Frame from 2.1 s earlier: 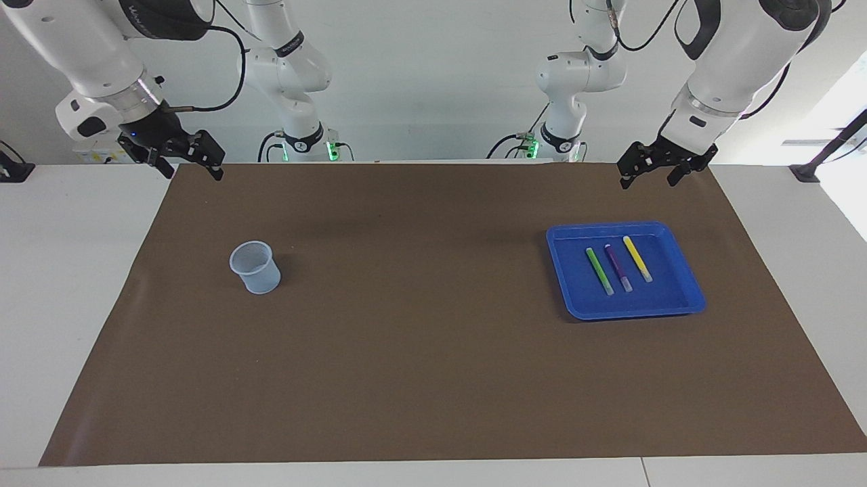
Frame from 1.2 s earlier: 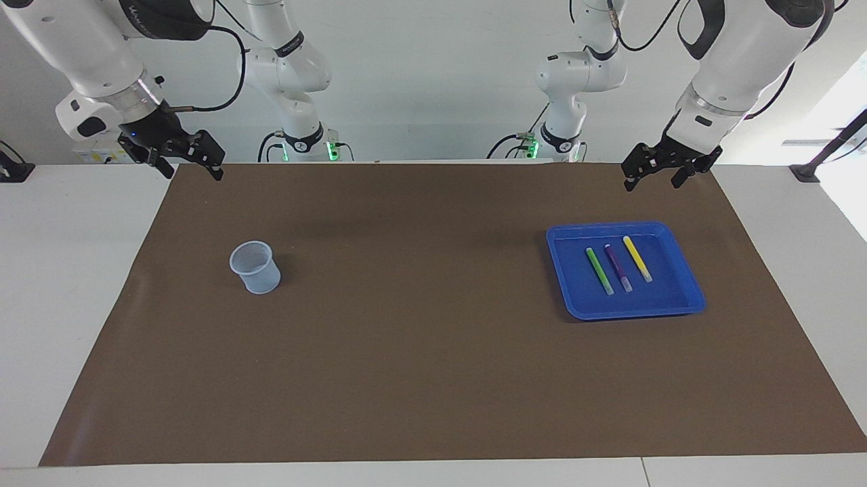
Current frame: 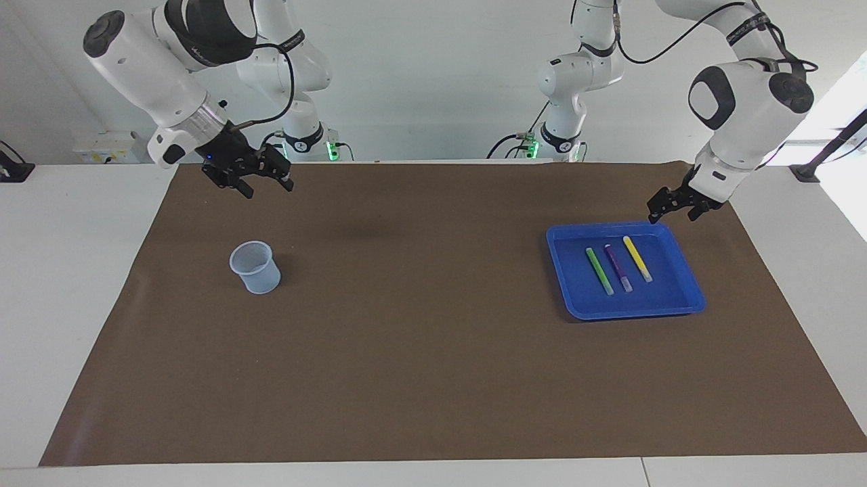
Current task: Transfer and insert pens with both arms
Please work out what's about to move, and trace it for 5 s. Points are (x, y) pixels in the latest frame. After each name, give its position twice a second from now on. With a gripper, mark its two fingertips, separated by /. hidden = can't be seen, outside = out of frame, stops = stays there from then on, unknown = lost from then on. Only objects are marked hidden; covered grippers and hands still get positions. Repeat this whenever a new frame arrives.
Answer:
yellow pen: (637, 258) (637, 258) (637, 258) (638, 258) (642, 258) (632, 254) (596, 240) (540, 225) (491, 223) (470, 216) (451, 210)
robot's left gripper: (654, 221)/(691, 218) (641, 248)/(672, 245) (636, 262)/(661, 260) (635, 266)/(652, 265) (641, 267)/(647, 266) (649, 264)/(654, 264) (613, 251)/(617, 248) (544, 235)/(546, 230) (496, 233)/(495, 227) (478, 224)/(476, 217) (458, 220)/(456, 213)
robot's right gripper: (253, 195)/(290, 188) (306, 190)/(328, 179) (349, 210)/(367, 198) (366, 219)/(383, 210) (384, 228)/(405, 216) (393, 216)/(417, 198) (374, 216)/(396, 198) (373, 196)/(397, 176) (414, 184)/(441, 165) (420, 209)/(447, 194) (428, 207)/(453, 192)

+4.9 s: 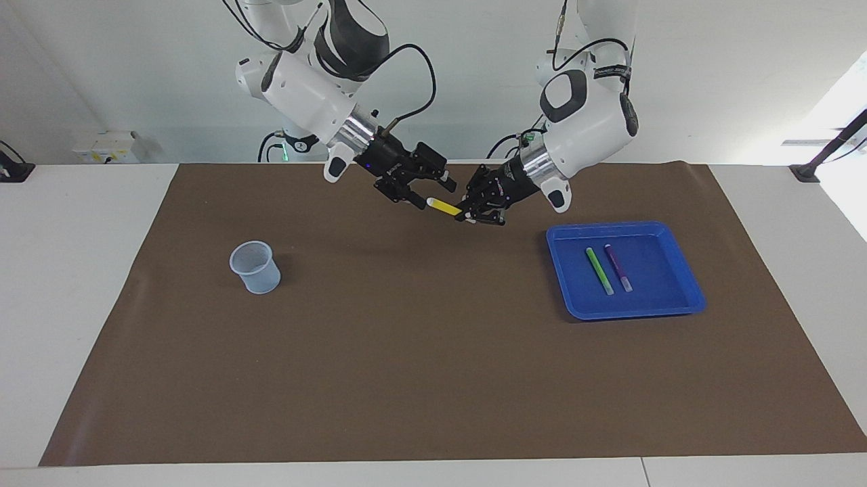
yellow pen: (451, 210) (451, 210) (454, 211) (455, 211) (400, 212) (293, 221) (248, 236) (247, 253) (253, 265) stops
robot's left gripper: (458, 220)/(456, 213) (458, 220)/(456, 214) (459, 220)/(458, 214) (460, 222)/(457, 212) (471, 232)/(465, 199) (516, 241)/(524, 214) (588, 247)/(613, 234) (624, 261)/(659, 259) (619, 276)/(650, 276) (618, 280)/(645, 279) (620, 279)/(637, 279)
robot's right gripper: (426, 206)/(453, 189) (432, 208)/(453, 197) (437, 209)/(446, 204) (437, 210)/(443, 207) (391, 213)/(398, 210) (278, 220)/(287, 217) (237, 233)/(246, 230) (238, 257)/(247, 254) (234, 261)/(260, 251) (253, 244)/(290, 224) (330, 210)/(361, 192)

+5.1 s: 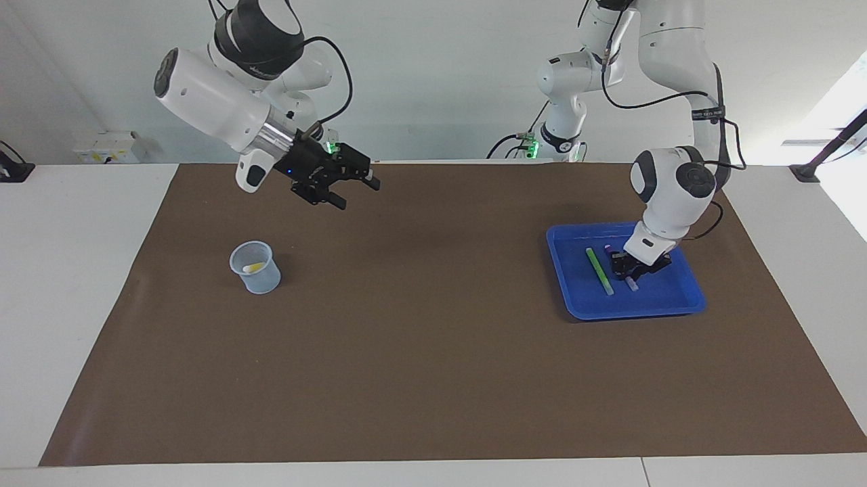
purple pen: (620, 268) (625, 267) (633, 255) (584, 240) (520, 230) (481, 225) (459, 221) (448, 216) (448, 217) (429, 219) (370, 222)
robot's left gripper: (621, 280)/(635, 279) (626, 279)/(633, 279) (634, 269)/(640, 268) (594, 254)/(598, 250) (528, 242)/(529, 236) (488, 235)/(488, 228) (470, 232)/(469, 225) (460, 229)/(459, 222) (461, 231)/(460, 224) (461, 232)/(460, 223) (477, 247)/(477, 213)
robot's right gripper: (347, 206)/(378, 187) (374, 203)/(401, 186) (388, 204)/(415, 187) (399, 206)/(424, 191) (401, 207)/(425, 192) (423, 213)/(451, 195) (430, 219)/(455, 203) (434, 222)/(455, 208) (440, 221)/(450, 215) (441, 220)/(447, 217) (362, 224)/(370, 220)

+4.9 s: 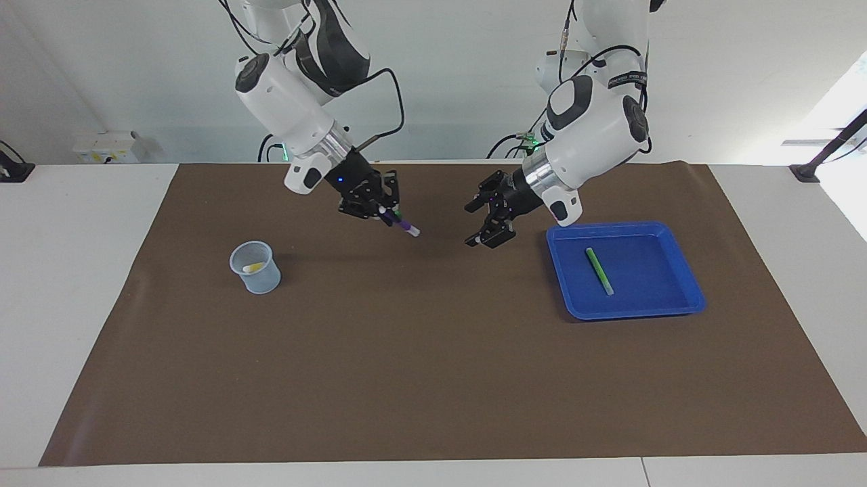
purple pen: (397, 221) (275, 225) (234, 236) (247, 250) (253, 264) stops
green pen: (599, 271) (599, 271) (599, 271) (599, 271) (599, 271) (599, 271) (599, 271) (601, 272) (603, 271) (604, 257) (572, 237)
robot's left gripper: (469, 243)/(468, 214) (517, 254)/(525, 227) (564, 253)/(588, 239) (582, 265)/(617, 260) (578, 275)/(614, 273) (587, 279)/(622, 278) (591, 283)/(619, 282) (602, 285)/(609, 285) (602, 284)/(609, 284) (609, 273)/(616, 272) (574, 251)/(578, 246)
robot's right gripper: (393, 223)/(400, 220) (268, 230)/(276, 227) (230, 243)/(239, 239) (246, 251)/(254, 248) (240, 255)/(271, 243) (260, 241)/(301, 222) (310, 221)/(342, 205) (341, 208)/(371, 194) (353, 206)/(384, 192) (358, 202)/(388, 189) (362, 201)/(391, 187)

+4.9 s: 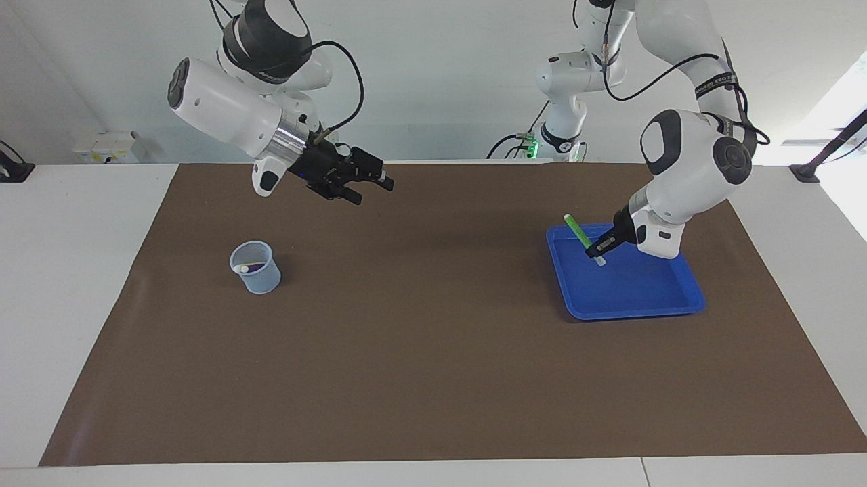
green pen: (584, 239) (528, 229) (472, 218) (437, 211) (436, 212) (436, 212) (437, 211) (438, 211) (418, 214) (346, 213) (273, 228)
robot's left gripper: (589, 255)/(594, 251) (527, 233)/(527, 227) (476, 227)/(476, 220) (445, 221)/(444, 214) (448, 223)/(446, 216) (448, 223)/(447, 216) (448, 224)/(447, 217) (449, 225)/(448, 215) (465, 238)/(462, 203) (513, 245)/(520, 215) (554, 247)/(574, 224)
robot's right gripper: (362, 201)/(391, 187) (364, 202)/(394, 188) (392, 202)/(423, 185) (418, 204)/(450, 187) (425, 207)/(444, 196) (423, 213)/(441, 203) (427, 212)/(437, 207) (428, 212)/(434, 209) (411, 214)/(417, 211) (337, 213)/(344, 210) (262, 230)/(271, 227)

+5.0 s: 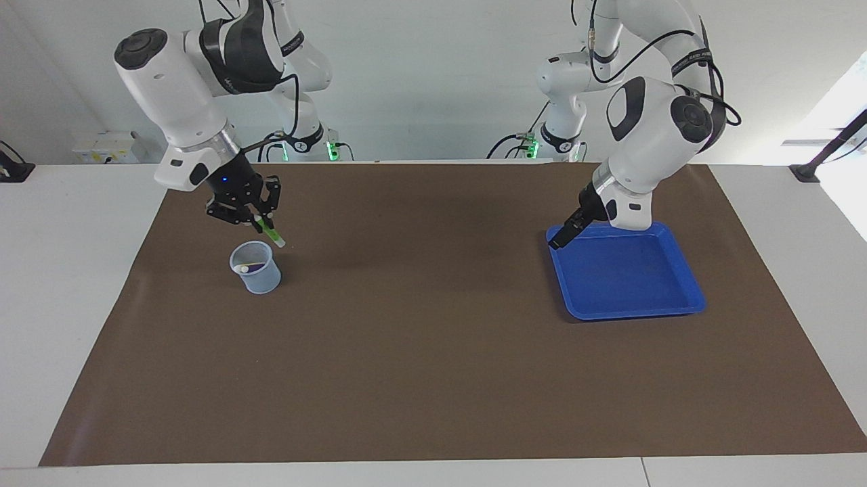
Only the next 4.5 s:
green pen: (268, 229) (255, 248) (247, 252) (250, 258) (254, 265) stops
robot's left gripper: (556, 246)/(577, 223) (583, 219)/(617, 206) (603, 182)/(644, 178) (613, 179)/(656, 175) stops
robot's right gripper: (260, 232)/(268, 228) (249, 254)/(256, 250) (243, 254)/(251, 251) (226, 253)/(256, 240) (185, 214)/(232, 198) (160, 165)/(211, 157) stops

